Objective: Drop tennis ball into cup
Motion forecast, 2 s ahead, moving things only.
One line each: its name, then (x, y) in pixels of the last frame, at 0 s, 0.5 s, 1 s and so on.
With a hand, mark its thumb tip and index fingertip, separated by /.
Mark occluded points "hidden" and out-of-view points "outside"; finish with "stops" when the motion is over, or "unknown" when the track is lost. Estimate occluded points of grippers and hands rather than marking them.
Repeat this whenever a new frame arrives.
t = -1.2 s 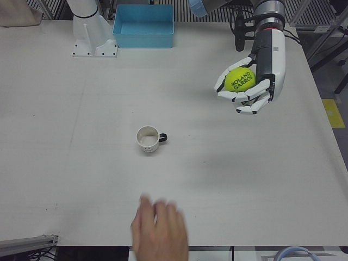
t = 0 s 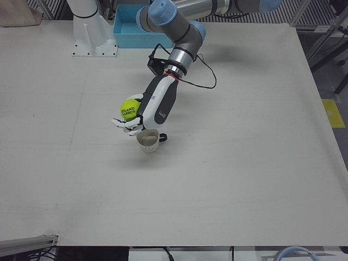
robot hand: (126, 101)/(112, 120) (128, 102)/(111, 128) (126, 103)/(120, 138) (124, 104)/(128, 147) (123, 105)/(132, 152)

